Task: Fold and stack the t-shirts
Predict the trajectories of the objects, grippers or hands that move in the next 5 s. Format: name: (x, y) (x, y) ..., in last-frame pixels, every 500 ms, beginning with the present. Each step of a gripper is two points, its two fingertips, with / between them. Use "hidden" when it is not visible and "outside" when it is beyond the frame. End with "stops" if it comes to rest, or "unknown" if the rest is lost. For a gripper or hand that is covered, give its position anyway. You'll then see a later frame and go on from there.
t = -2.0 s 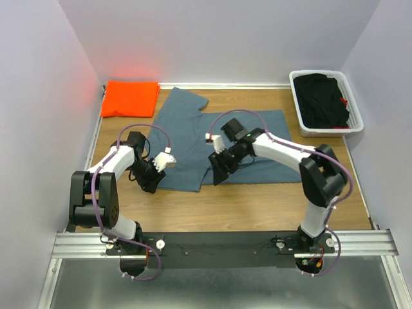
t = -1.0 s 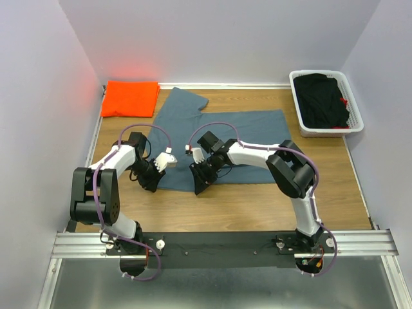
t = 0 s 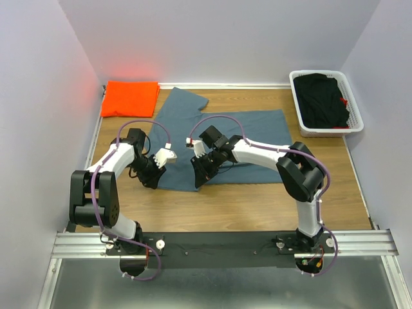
robot's left gripper: (154, 183)/(157, 188) (154, 182)/(157, 188) (153, 185)/(156, 191) (153, 186)/(156, 191) (153, 183)/(156, 188) (153, 181)/(156, 186) (158, 179)/(161, 185) (164, 179)/(167, 186) (165, 176)/(165, 176) (165, 153)/(165, 153) (168, 139)/(170, 141)
robot's right gripper: (196, 187)/(197, 185) (197, 192)/(201, 190) (197, 190)/(197, 190) (199, 183)/(199, 183) (199, 182)/(199, 182) (199, 173)/(199, 173) (200, 172)/(200, 172) (201, 169)/(201, 169) (201, 169)/(201, 169) (200, 154)/(200, 154) (203, 149)/(205, 149)

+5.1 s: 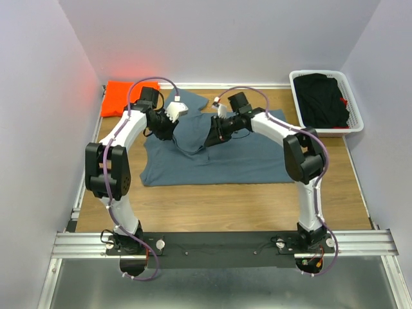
blue-grey t-shirt: (218, 142) (218, 142) (218, 142) (214, 149) stops
robot's left gripper: (169, 135)/(171, 138) (163, 138)/(166, 142) (153, 169)/(157, 172) (145, 178)/(148, 181) (150, 113)/(157, 121) (158, 109)/(165, 115) (158, 108)/(165, 115) (158, 111)/(165, 117) (158, 104)/(166, 109) (156, 110)/(164, 114) (156, 112)/(162, 115)
robot's right gripper: (204, 146)/(207, 146) (239, 134)/(244, 133) (264, 166)/(268, 164) (263, 180)/(268, 176) (269, 123)/(276, 120) (271, 116)/(278, 114) (274, 119)/(281, 118) (276, 120)/(277, 119) stops

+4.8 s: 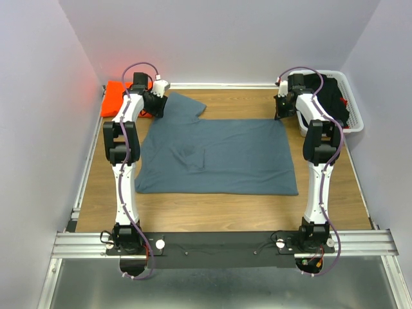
blue-grey t-shirt: (214, 149) (213, 148) (212, 147) (212, 147) (212, 147) (211, 147) (211, 149) (211, 153) (212, 158) stops
robot's left gripper: (155, 112)/(162, 116) (158, 109)/(163, 112) (159, 107)/(165, 110) (159, 107)/(166, 110) (167, 109)/(167, 109) (159, 104)/(159, 104) (156, 104)/(156, 104) (146, 112)/(146, 112) (143, 127)/(143, 127) (144, 143)/(144, 143) (144, 147)/(144, 147)
robot's right gripper: (275, 119)/(275, 119) (275, 120)/(275, 120) (275, 120)/(275, 120) (274, 120)/(274, 120) (274, 120)/(274, 120) (275, 120)/(275, 120) (279, 116)/(279, 116) (280, 122)/(280, 122) (281, 130)/(281, 130) (280, 141)/(280, 141) (279, 145)/(279, 145)

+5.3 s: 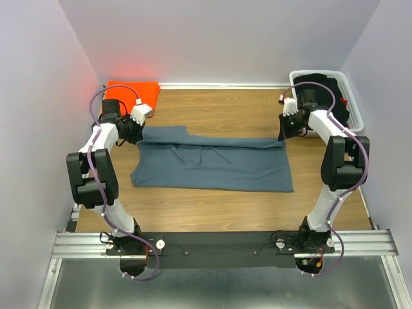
robot's left gripper: (142, 138)/(142, 138) (143, 148)/(143, 148) (138, 152)/(145, 158) (136, 129)/(143, 133) (141, 135)/(147, 137) (145, 134)/(145, 134) (147, 156)/(147, 156) (147, 168)/(147, 169) (146, 174)/(146, 176) (142, 171)/(142, 175) (142, 168)/(142, 174)
robot's right gripper: (280, 139)/(280, 139) (282, 141)/(282, 141) (279, 147)/(285, 145) (277, 140)/(282, 139) (274, 139)/(280, 138) (261, 133)/(267, 132) (237, 129)/(242, 127) (211, 130)/(215, 128) (184, 149)/(188, 146) (188, 164)/(188, 164) (191, 169)/(192, 168)

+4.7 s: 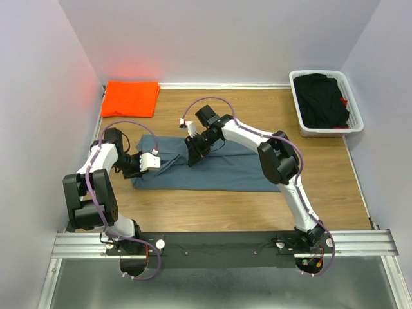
robot's left gripper: (142, 172)/(142, 176) (149, 163)/(150, 175) (171, 149)/(174, 161) (183, 154)/(185, 162) (186, 162)/(187, 164) (187, 177)/(187, 177) (186, 176)/(186, 176) (185, 176)/(185, 176) (185, 176)/(185, 176) (185, 176)/(185, 176) (182, 178)/(182, 186)
robot's right gripper: (189, 166)/(190, 165) (195, 169)/(196, 168) (243, 135)/(248, 133) (262, 143)/(267, 140) (268, 155)/(271, 154) (267, 139)/(270, 138) (269, 151)/(271, 150) (273, 144)/(276, 143) (271, 145)/(273, 144) (276, 155)/(278, 154) (262, 142)/(266, 140)

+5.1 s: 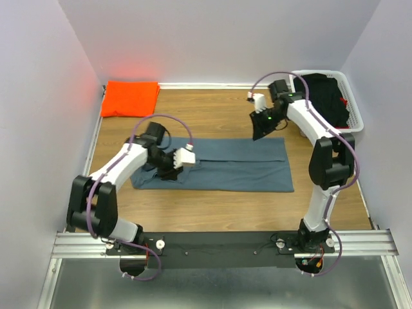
robot's left gripper: (177, 172)/(177, 179) (132, 178)/(136, 183) (136, 179)/(140, 184) (139, 174)/(144, 180) (144, 175)/(148, 179) (145, 177)/(145, 177) (142, 182)/(142, 182) stops
robot's right gripper: (252, 140)/(256, 137) (199, 167)/(201, 164) (185, 177)/(188, 174) (182, 183)/(186, 179) (182, 183)/(186, 179) (182, 183)/(186, 179) (186, 183)/(190, 179) (182, 182)/(185, 179) (180, 185)/(183, 182) (182, 182)/(182, 182) (182, 178)/(182, 178)

